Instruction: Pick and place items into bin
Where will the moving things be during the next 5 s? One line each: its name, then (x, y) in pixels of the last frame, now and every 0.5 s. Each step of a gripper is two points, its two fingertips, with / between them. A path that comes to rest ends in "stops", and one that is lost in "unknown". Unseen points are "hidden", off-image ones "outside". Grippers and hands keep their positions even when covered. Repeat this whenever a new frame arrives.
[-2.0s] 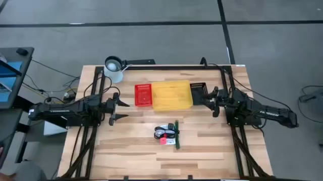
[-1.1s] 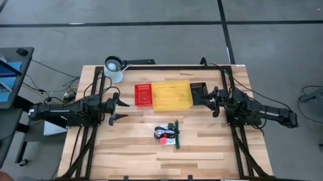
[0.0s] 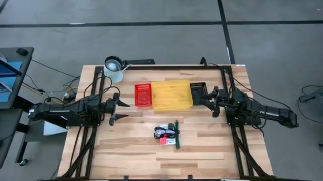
robot's right gripper: (200, 101)/(200, 97) (200, 101)/(200, 97) (200, 101)/(200, 97) (200, 101)/(200, 97) (200, 101)/(200, 96) (201, 99)/(201, 94) (210, 86)/(211, 81) (207, 95)/(207, 89) (188, 102)/(189, 95) (184, 115)/(183, 107) (179, 121)/(178, 113)

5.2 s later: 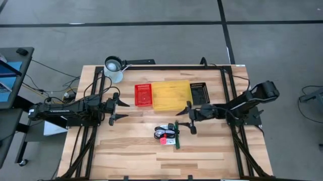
robot's right gripper: (176, 124)/(175, 116) (176, 124)/(174, 116) (176, 121)/(174, 113) (173, 125)/(171, 117) (172, 127)/(170, 118) (170, 124)/(169, 115) (170, 118)/(170, 109) (176, 115)/(177, 107) (172, 123)/(172, 115) (171, 125)/(171, 117) (171, 123)/(171, 118)

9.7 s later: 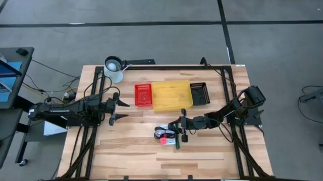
small black plastic item: (171, 126) (171, 126) (171, 126) (171, 126) (171, 126) (171, 126) (171, 126) (171, 126) (170, 124) (170, 121) (170, 118)
robot's right gripper: (170, 128)/(169, 124) (170, 128)/(170, 124) (170, 127)/(170, 124) (169, 126)/(169, 123) (169, 126)/(169, 123) (169, 125)/(169, 124) (169, 125)/(169, 124) (169, 125)/(169, 124) (169, 123)/(169, 123) (168, 120)/(168, 120) (169, 117)/(169, 117)

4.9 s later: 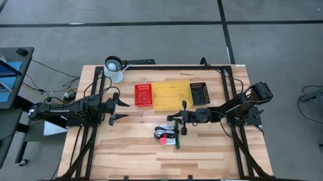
small black plastic item: (170, 118) (170, 118) (168, 117) (166, 117) (164, 116) (162, 115) stops
robot's left gripper: (130, 107)/(129, 115) (130, 107)/(129, 115) (130, 106)/(129, 114) (130, 104)/(128, 113) (129, 102)/(128, 111) (129, 99)/(129, 108) (134, 99)/(134, 108) (144, 106)/(143, 115) (157, 110)/(156, 119) (162, 110)/(161, 119) (163, 110)/(161, 120)
robot's right gripper: (169, 118)/(169, 117) (169, 117)/(169, 117) (169, 117)/(169, 117) (166, 117)/(166, 117) (162, 117)/(162, 116) (161, 115)/(161, 115) stops

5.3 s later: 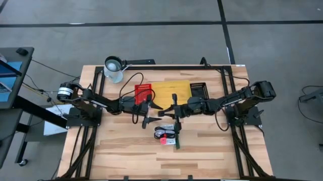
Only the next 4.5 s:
small black plastic item: (161, 114) (161, 113) (161, 113) (161, 113) (161, 113) (161, 111) (160, 107) (155, 102) (148, 97) (143, 94)
robot's left gripper: (164, 110)/(162, 119) (164, 109)/(163, 118) (164, 110)/(163, 116) (163, 110)/(163, 116) (163, 111)/(163, 116) (163, 110)/(163, 116) (162, 106)/(162, 110) (159, 102)/(159, 106) (149, 95)/(150, 100) (143, 91)/(144, 96)

